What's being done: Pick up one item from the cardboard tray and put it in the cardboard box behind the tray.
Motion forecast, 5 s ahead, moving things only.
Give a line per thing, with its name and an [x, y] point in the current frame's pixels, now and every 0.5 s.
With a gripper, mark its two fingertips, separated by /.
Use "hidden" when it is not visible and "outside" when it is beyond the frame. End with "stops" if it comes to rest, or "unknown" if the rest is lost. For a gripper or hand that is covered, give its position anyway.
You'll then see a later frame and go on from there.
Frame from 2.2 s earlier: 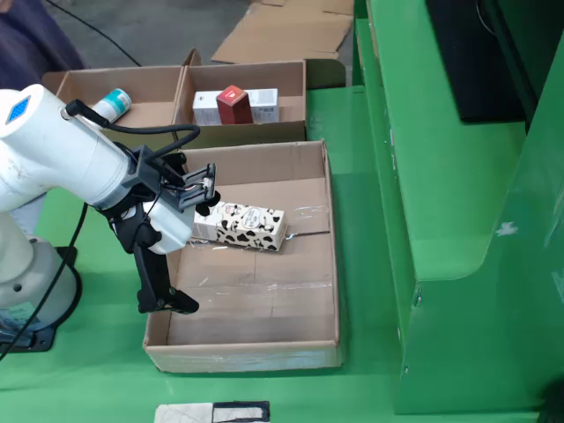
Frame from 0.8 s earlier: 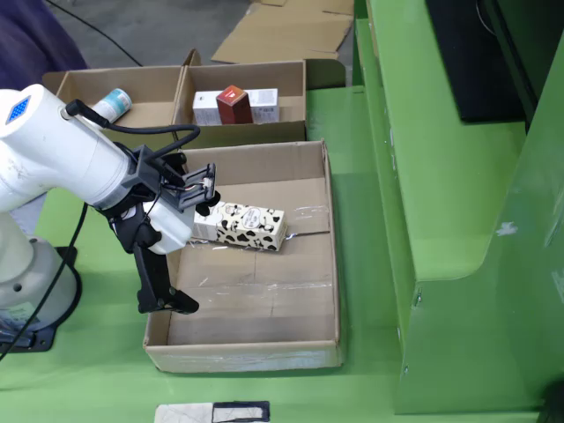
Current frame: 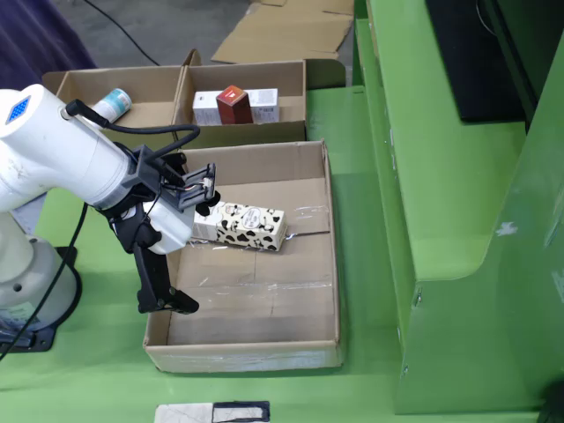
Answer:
robot's right gripper: [207, 224]/[197, 307] [207, 224]/[197, 307] [207, 224]/[197, 307] [207, 224]/[197, 307] [207, 224]/[197, 307] [206, 211]/[201, 290] [206, 195]/[201, 267] [204, 166]/[209, 229] [201, 145]/[211, 202] [201, 135]/[213, 190] [213, 137]/[226, 193]

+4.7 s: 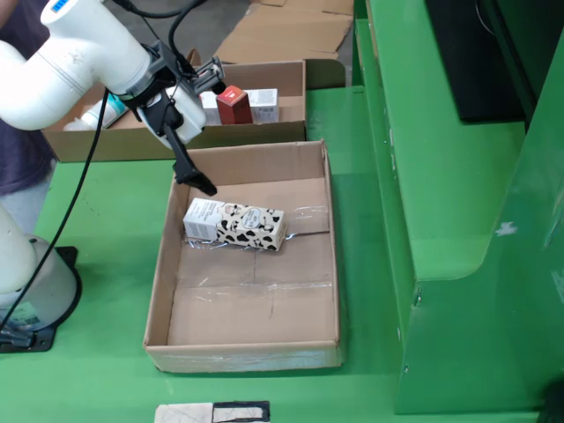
robot's right gripper: [204, 135]/[216, 190] [224, 135]/[238, 192] [240, 157]/[255, 212] [244, 164]/[258, 220] [248, 172]/[263, 228] [251, 181]/[268, 235] [251, 190]/[267, 244] [251, 203]/[266, 257] [256, 207]/[271, 261] [255, 211]/[271, 264] [258, 215]/[271, 263]

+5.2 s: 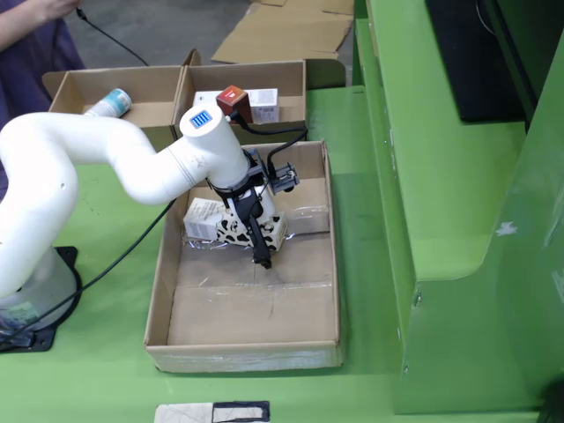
cow-patterned carton: [235, 225] [236, 228] [236, 233] [236, 233] [231, 236] [207, 250] [211, 237] [222, 200] [237, 180] [253, 159] [263, 132]
large cardboard tray: [245, 257] [247, 258] [248, 260] [248, 260] [246, 262] [231, 273] stops
robot's right gripper: [260, 220]/[272, 262] [265, 229]/[272, 253] [266, 228]/[272, 250] [266, 228]/[272, 250] [264, 229]/[269, 250] [237, 245]/[241, 265] [235, 222]/[239, 243] [237, 183]/[242, 205] [235, 200]/[240, 218] [253, 179]/[262, 191] [274, 105]/[283, 117]

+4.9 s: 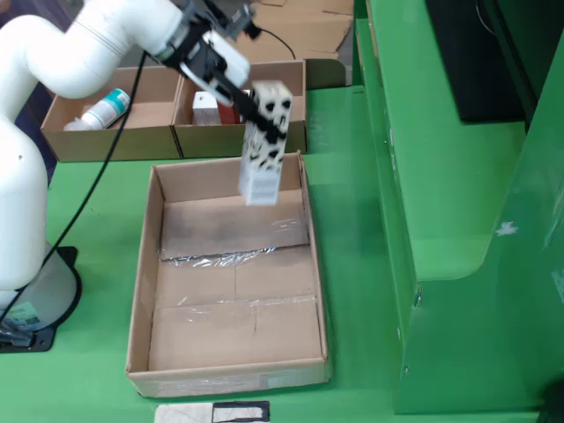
cow-patterned carton: [265, 143] [256, 91] [246, 39] [243, 28] [243, 28] [243, 28] [243, 28] [243, 28] [243, 28] [256, 0] hidden
robot's right gripper: [273, 123]/[282, 136] [258, 32]/[266, 44] outside outside outside outside outside outside outside outside outside

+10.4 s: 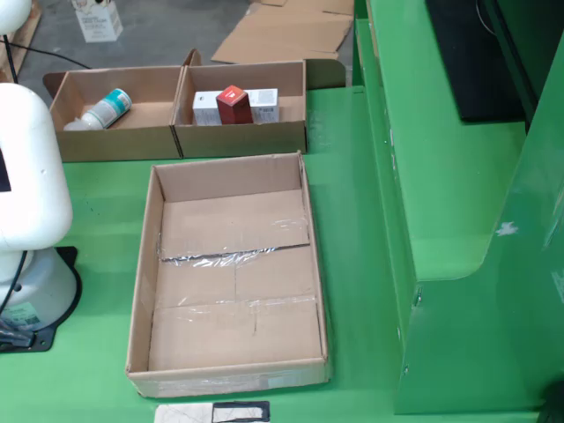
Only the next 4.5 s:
cow-patterned carton: [94, 5] [97, 0] [113, 8] [128, 41] [137, 76] [138, 93] [138, 93] [139, 94] [140, 98] [141, 102]
robot's right gripper: outside outside outside [116, 6]/[142, 4] [129, 56]/[154, 55] [131, 67]/[156, 66] [131, 67]/[156, 66] [131, 67]/[156, 66] [131, 67]/[156, 66] [134, 77]/[158, 76]

